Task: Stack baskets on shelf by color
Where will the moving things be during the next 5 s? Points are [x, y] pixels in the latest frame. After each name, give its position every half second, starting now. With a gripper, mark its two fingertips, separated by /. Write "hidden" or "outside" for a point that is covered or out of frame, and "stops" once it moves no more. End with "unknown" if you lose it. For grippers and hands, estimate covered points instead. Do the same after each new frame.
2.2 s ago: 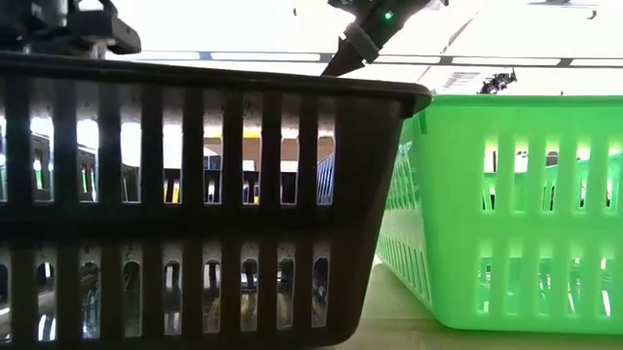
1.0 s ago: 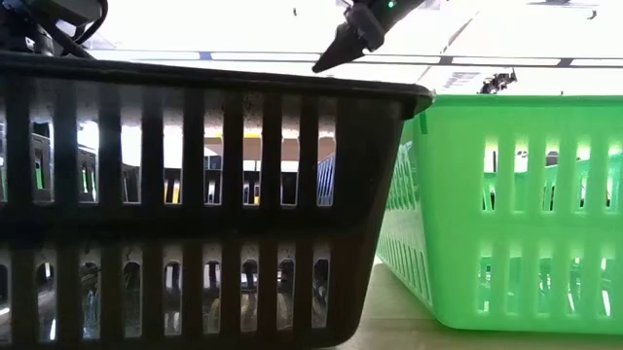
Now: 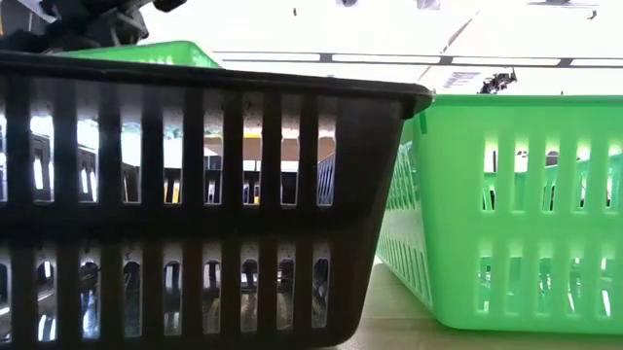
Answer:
small green basket: [138, 87] [194, 49] [220, 47] [228, 80] [234, 100] [240, 102] [248, 106] [266, 118] [313, 122] [356, 61] [376, 27]
robot's left gripper: [142, 103]/[142, 103] [193, 53]/[193, 53] [202, 57]/[202, 57] [206, 98]/[206, 98] [211, 101]/[211, 101] [222, 97]/[222, 97] [231, 92]/[231, 92] [234, 89]/[242, 83] [227, 93]/[246, 80] [240, 73]/[254, 61] [247, 62]/[260, 49]
robot's right gripper: outside outside outside outside [242, 37]/[246, 48] [244, 73]/[250, 82] [263, 95]/[265, 97] [282, 110]/[282, 110] [338, 103]/[338, 103] [385, 43]/[385, 43] outside

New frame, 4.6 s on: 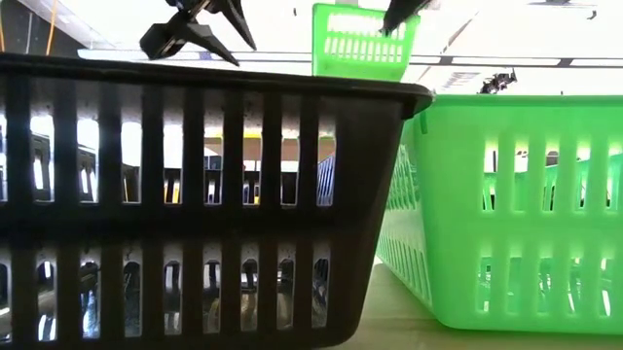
small green basket: [363, 47] [379, 22] [386, 38] [385, 76] [387, 98] [387, 110] hidden hidden hidden hidden hidden
robot's right gripper: [387, 30]/[387, 30] outside [404, 21]/[404, 21] [405, 60]/[405, 60] [404, 76]/[404, 76] [402, 91]/[402, 91] [402, 92]/[400, 92] [418, 76]/[417, 78] [448, 59]/[448, 63] [478, 69]/[478, 72] [488, 112]/[484, 113]

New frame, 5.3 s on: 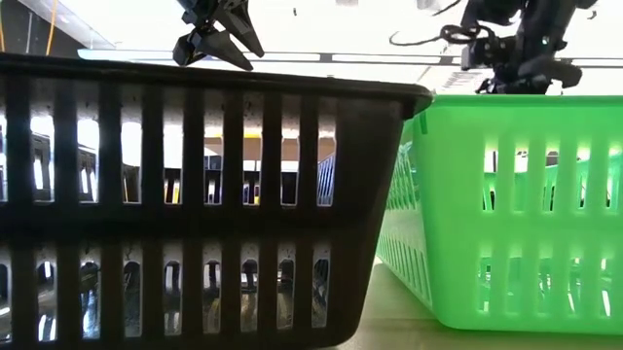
robot's right gripper: [492, 142]/[487, 142] [500, 169]/[494, 167] [504, 191]/[499, 188] [512, 209]/[506, 205] [508, 205]/[508, 205] [499, 184]/[499, 184] [498, 177]/[498, 177] [514, 184]/[511, 179] [524, 205]/[520, 198] [533, 215]/[532, 212] [520, 167]/[520, 167]

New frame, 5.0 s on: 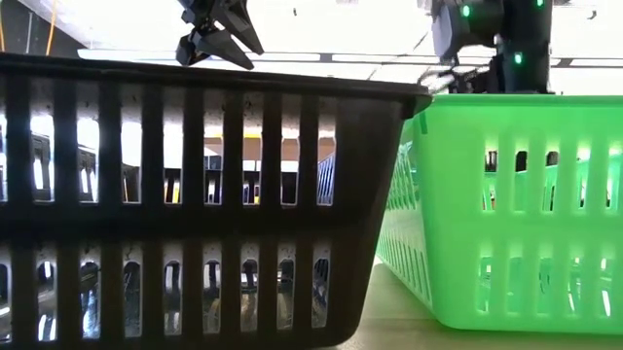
small black basket: hidden hidden [440, 44] [369, 42] [341, 60] [324, 84] [324, 91] [324, 91] hidden hidden hidden
robot's left gripper: [253, 68]/[261, 56] [254, 67]/[261, 56] [247, 73]/[255, 61] [215, 91]/[225, 82] [185, 98]/[193, 91] stops
robot's right gripper: [520, 167]/[520, 167] [500, 103]/[500, 103] [432, 42]/[432, 42] [369, 35]/[369, 35] [337, 62]/[337, 62] [333, 85]/[333, 85] [335, 93]/[335, 93] [335, 94]/[335, 94] [332, 93]/[332, 92] [321, 88]/[322, 89] [318, 74]/[320, 74]

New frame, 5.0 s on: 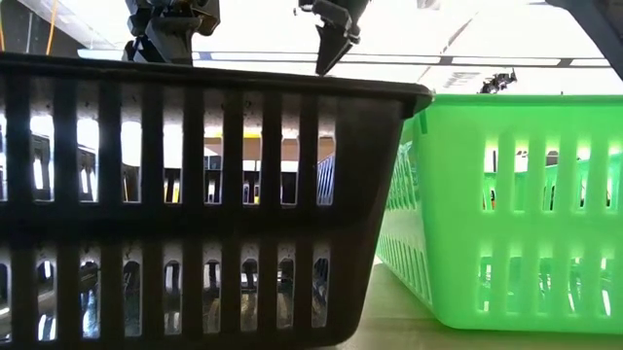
small yellow basket: [171, 197] [171, 197] [171, 197] [171, 197] [171, 197] [171, 197] [171, 197] [171, 197] [158, 194] [133, 155] [163, 103]
robot's left gripper: [185, 98]/[192, 90] [185, 98]/[191, 90] [139, 110]/[138, 109] [121, 135]/[114, 139] [127, 141]/[122, 143] [134, 164]/[127, 169] [145, 178]/[140, 184] [141, 193]/[138, 198] [139, 192]/[138, 192] [119, 142]/[119, 142] [147, 84]/[147, 84]
robot's right gripper: [318, 74]/[320, 74] [324, 97]/[327, 97] [321, 59]/[324, 60] [335, 48]/[338, 47] [347, 51]/[349, 50] [353, 56]/[354, 55] stops

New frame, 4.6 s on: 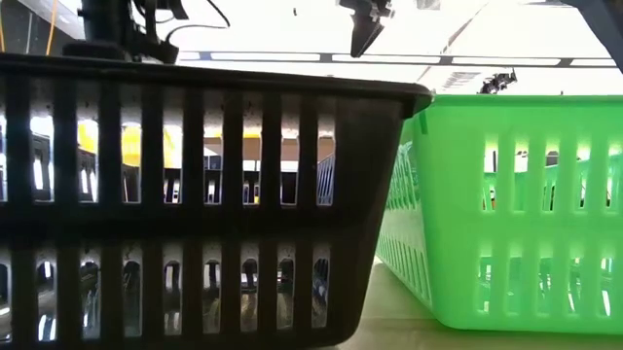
small yellow basket: [128, 146] [172, 92] [214, 64] [241, 83] [246, 107] stops
robot's left gripper: [121, 130]/[121, 130] [157, 74]/[157, 74] [214, 45]/[214, 45] [234, 73]/[234, 73] [233, 90]/[233, 90] [239, 90]/[238, 91] [239, 90]/[239, 90] [229, 79]/[227, 80] [216, 39]/[215, 32] [199, 11]/outside [191, 8]/outside
robot's right gripper: [353, 56]/[356, 56] [353, 57]/[357, 57] [353, 57]/[358, 58] [353, 57]/[358, 58] [354, 58]/[359, 58] [359, 59]/[364, 60] [356, 54]/[361, 56] [356, 19]/[359, 26] outside outside outside

